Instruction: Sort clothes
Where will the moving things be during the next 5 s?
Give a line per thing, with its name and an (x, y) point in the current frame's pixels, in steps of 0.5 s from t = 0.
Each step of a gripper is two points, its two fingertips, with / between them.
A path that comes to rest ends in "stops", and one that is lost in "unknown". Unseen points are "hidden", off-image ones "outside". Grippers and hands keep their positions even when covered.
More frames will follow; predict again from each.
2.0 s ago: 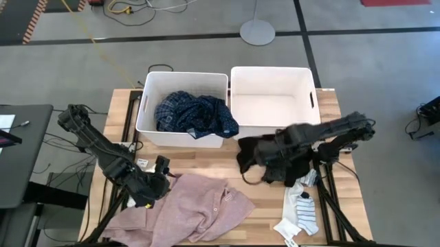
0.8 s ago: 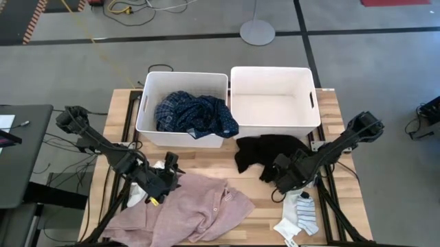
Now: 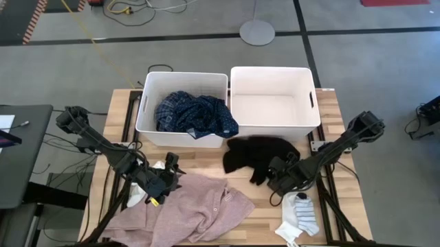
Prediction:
black garment: (262, 159) (243, 168) (244, 171) (242, 171) (236, 169) (227, 166) (219, 163) (205, 140) (188, 110) (179, 97) (187, 108)
robot's left gripper: (186, 174)/(182, 186) (193, 173)/(189, 185) (208, 162)/(205, 180) (224, 161)/(221, 182) (234, 161)/(232, 176) (232, 171)/(231, 171) (213, 154)/(213, 155) (198, 126)/(198, 127) (168, 70)/(168, 71) (177, 72)/(178, 72) (182, 88)/(182, 89)
robot's right gripper: (272, 171)/(272, 170) (253, 178)/(254, 178) (242, 180)/(242, 179) (236, 182)/(236, 181) (233, 185)/(233, 184) (234, 186)/(234, 184) (236, 185)/(236, 181) (240, 186)/(240, 178) stops

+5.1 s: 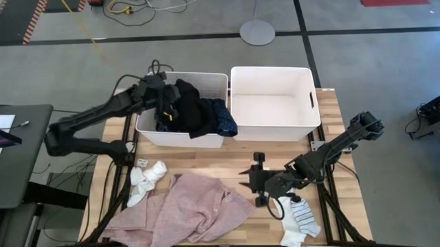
robot's left gripper: (182, 91)/(182, 91) (180, 97)/(180, 97) (180, 97)/(181, 102) (180, 98)/(182, 106) (176, 96)/(180, 105) (176, 103)/(178, 112) (175, 118)/(175, 128) (173, 140)/(170, 151) (173, 145)/(169, 156) (175, 149)/(172, 159) (178, 156)/(175, 166)
robot's right gripper: (239, 183)/(239, 174) (236, 147)/(239, 139) (230, 138)/(233, 130) (229, 127)/(230, 124) (224, 118)/(225, 118) (216, 106)/(216, 105) (226, 133)/(228, 120) (221, 129)/(223, 120) (221, 122)/(221, 121) (209, 111)/(209, 110) (203, 100)/(203, 100)

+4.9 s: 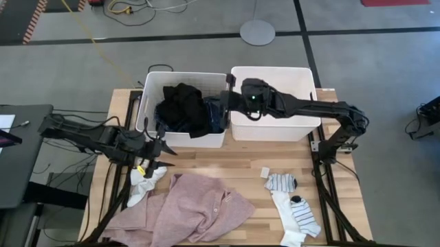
pink buttoned shirt: (181, 213) (181, 213) (181, 213) (181, 213) (181, 213) (181, 213) (181, 213) (182, 213) (183, 214) (184, 214) (183, 196)
robot's left gripper: (177, 156)/(174, 165) (179, 157)/(176, 167) (179, 157)/(176, 167) (179, 157)/(176, 167) (178, 158)/(175, 167) (176, 162)/(173, 171) (174, 180)/(166, 191) (180, 190)/(170, 206) (186, 197)/(176, 212) (185, 202)/(183, 206) (185, 189)/(184, 191)
robot's right gripper: (205, 101)/(205, 101) (193, 99)/(193, 99) (185, 107)/(185, 107) (184, 116)/(184, 116) (183, 117)/(183, 113) (187, 120)/(185, 105) (209, 153)/(203, 138) (225, 168)/(219, 153) (233, 181)/(227, 166) (240, 188)/(234, 173) (249, 192)/(244, 177)

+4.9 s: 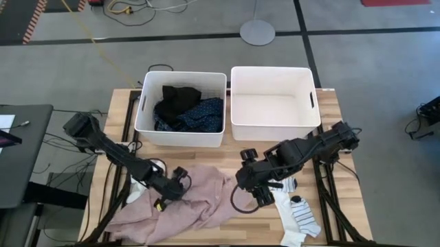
pink buttoned shirt: (181, 205) (191, 159) (185, 109) (181, 80) (180, 92) (182, 103) (183, 108) stops
crumpled white sock: (144, 180) (150, 172) (152, 170) stops
robot's left gripper: (184, 194)/(183, 195) (184, 159)/(184, 161) (168, 107)/(169, 109) (162, 69)/(164, 71) (171, 82)/(172, 84) (181, 101)/(181, 103) (188, 113)/(188, 114) (187, 108)/(187, 114) (181, 102)/(181, 114) (173, 111)/(172, 123) (171, 141)/(164, 153)
robot's right gripper: (248, 192)/(242, 177) (252, 197)/(248, 181) (253, 199)/(250, 183) (253, 200)/(250, 184) (253, 200)/(250, 184) (252, 200)/(250, 184) (251, 201)/(249, 184) (252, 200)/(250, 184) (256, 196)/(255, 180) (260, 192)/(260, 177) (267, 188)/(271, 175)

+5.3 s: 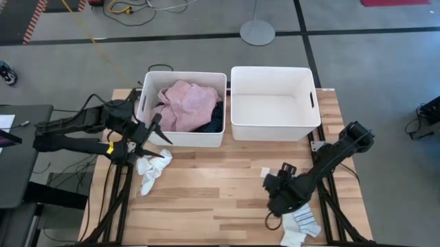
striped sock: (280, 183) (278, 182) (276, 181) (269, 179) (251, 177) (231, 175) (223, 172) (217, 168) (217, 164) (219, 145) (225, 124)
robot's left gripper: (172, 145)/(165, 157) (176, 151)/(168, 162) (177, 152)/(169, 164) (176, 155)/(168, 166) (176, 156)/(168, 168) (190, 160)/(182, 171) (214, 161)/(207, 173) (217, 165)/(213, 173) (216, 168)/(216, 168) (222, 144)/(222, 144) (234, 122)/(234, 122)
robot's right gripper: (272, 190)/(276, 177) (277, 191)/(282, 180) (276, 188)/(279, 180) (273, 181)/(273, 180) (255, 179)/(255, 179) (231, 175)/(231, 175) (223, 173)/(223, 173) (221, 168)/(221, 168) (223, 169)/(222, 166) (236, 179)/(236, 169) (245, 192)/(245, 182)

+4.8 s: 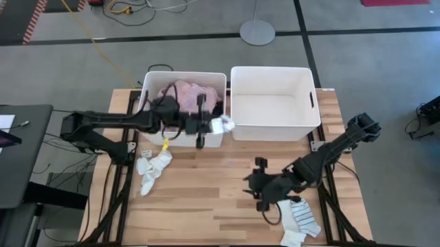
striped sock: (221, 124) (230, 122) (239, 121) (250, 119) stops
crumpled white sock: (153, 169) (153, 169) (153, 169) (153, 169) (153, 169) (153, 169) (153, 169) (153, 169) (154, 171) (158, 173) (163, 175)
robot's left gripper: (226, 123)/(226, 123) (247, 117)/(247, 117) (259, 93)/(259, 93) (256, 93)/(255, 105) (226, 111)/(220, 125) (177, 147)/(170, 161) (157, 164)/(153, 178) (151, 164)/(153, 176) (155, 158)/(158, 169) (156, 162)/(157, 166) (168, 170)/(168, 170)
robot's right gripper: (243, 192)/(243, 181) (247, 192)/(248, 182) (253, 198)/(253, 188) (253, 199)/(254, 188) (253, 198)/(254, 187) (252, 195)/(252, 184) (251, 194)/(251, 184) (250, 193)/(250, 182) (250, 192)/(250, 182) (250, 192)/(250, 181) (247, 189)/(248, 179)

